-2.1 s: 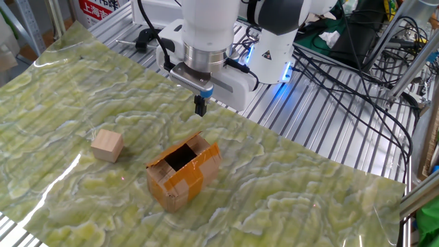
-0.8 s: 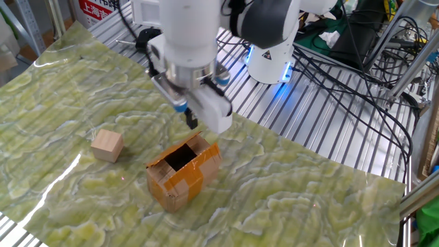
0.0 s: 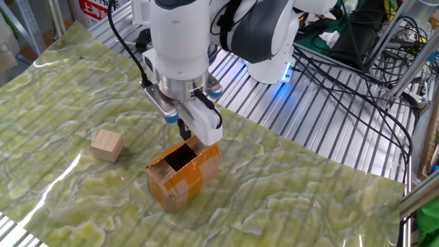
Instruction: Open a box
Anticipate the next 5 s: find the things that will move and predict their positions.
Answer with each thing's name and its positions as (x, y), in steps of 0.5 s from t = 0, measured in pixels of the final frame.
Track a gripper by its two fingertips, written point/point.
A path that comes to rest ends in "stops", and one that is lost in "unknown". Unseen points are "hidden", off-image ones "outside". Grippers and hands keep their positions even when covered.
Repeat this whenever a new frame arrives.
gripper: (185, 137)/(185, 137) (185, 137)/(185, 137) (185, 137)/(185, 137) (181, 145)/(181, 145) (179, 154)/(179, 154) (180, 159)/(180, 159) (180, 162)/(180, 162) (176, 158)/(176, 158) (176, 153)/(176, 153) (171, 146)/(171, 146) (166, 144)/(166, 144)

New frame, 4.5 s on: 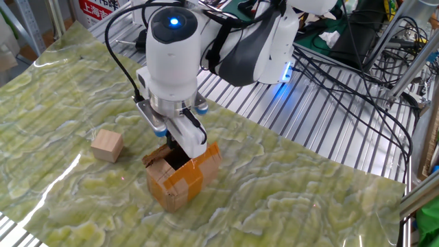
gripper: (171, 146)/(171, 146) (166, 144)/(166, 144) (165, 145)/(165, 145) (164, 144)/(164, 144) (164, 148)/(164, 148) (164, 150)/(164, 150) (165, 150)/(165, 150) (167, 146)/(167, 146) (175, 150)/(175, 150) (181, 156)/(181, 156) (186, 163)/(186, 163)

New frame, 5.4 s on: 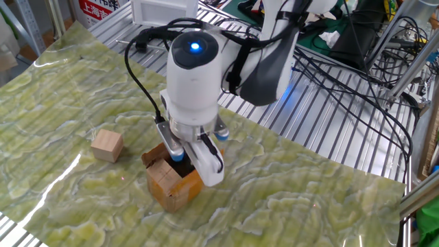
gripper: (191, 169)/(191, 169) (199, 178)/(199, 178) (200, 182)/(200, 182) (198, 189)/(198, 189) (198, 190)/(198, 190) (199, 185)/(199, 185) (198, 179)/(198, 179) (192, 172)/(192, 172) (186, 169)/(186, 169) (183, 171)/(183, 171) (174, 178)/(174, 178)

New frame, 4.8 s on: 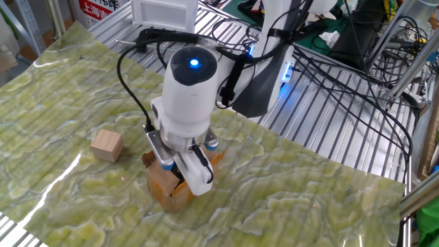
gripper: (178, 175)/(178, 175) (169, 181)/(169, 181) (158, 186)/(158, 186) (157, 193)/(157, 193) (156, 200)/(156, 200) (154, 199)/(154, 199) (154, 193)/(154, 193) (164, 185)/(164, 185) (172, 180)/(172, 180) (183, 171)/(183, 171) (186, 168)/(186, 168)

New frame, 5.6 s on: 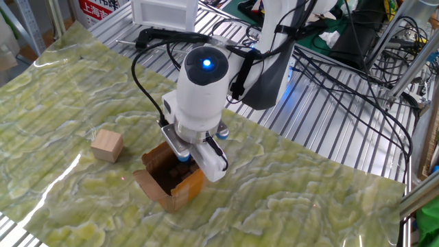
gripper: (189, 164)/(189, 164) (192, 160)/(192, 160) (193, 152)/(193, 152) (193, 153)/(193, 153) (190, 159)/(190, 159) (192, 161)/(192, 161) (195, 155)/(195, 155) (197, 150)/(197, 150) (203, 145)/(203, 145) (208, 142)/(208, 142) (211, 139)/(211, 139)

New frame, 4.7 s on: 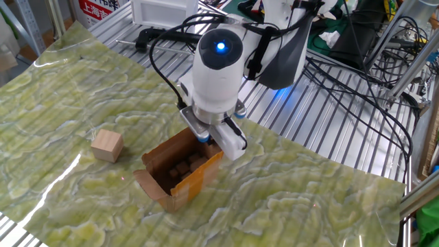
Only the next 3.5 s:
gripper: (209, 142)/(209, 142) (211, 139)/(211, 139) (210, 142)/(210, 142) (209, 144)/(209, 144) (210, 139)/(210, 139) (211, 134)/(211, 134) (209, 136)/(209, 136) (201, 147)/(201, 147)

